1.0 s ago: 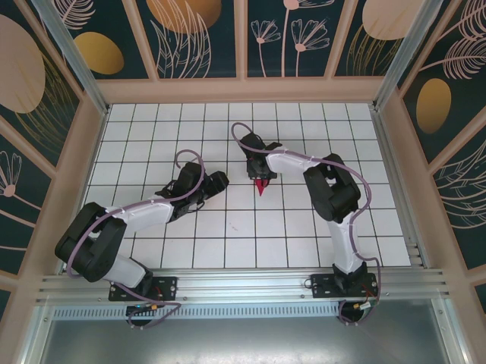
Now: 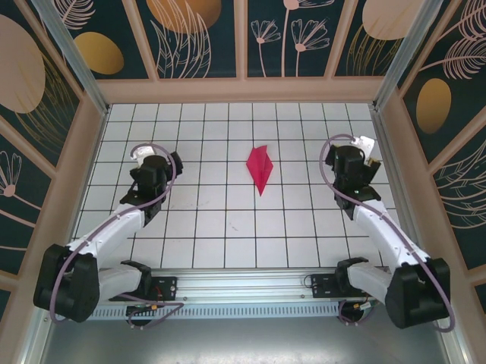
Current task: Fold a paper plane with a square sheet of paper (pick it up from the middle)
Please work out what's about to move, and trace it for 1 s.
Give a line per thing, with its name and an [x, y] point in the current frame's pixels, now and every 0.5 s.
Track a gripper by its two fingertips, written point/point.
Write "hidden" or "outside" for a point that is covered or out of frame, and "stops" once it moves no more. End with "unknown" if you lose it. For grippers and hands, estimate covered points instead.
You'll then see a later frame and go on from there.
robot's left gripper: [146, 166]/[171, 156] [134, 174]/[161, 169] [126, 170]/[153, 164]
robot's right gripper: [339, 148]/[368, 158] [333, 167]/[359, 175] [326, 164]/[352, 168]

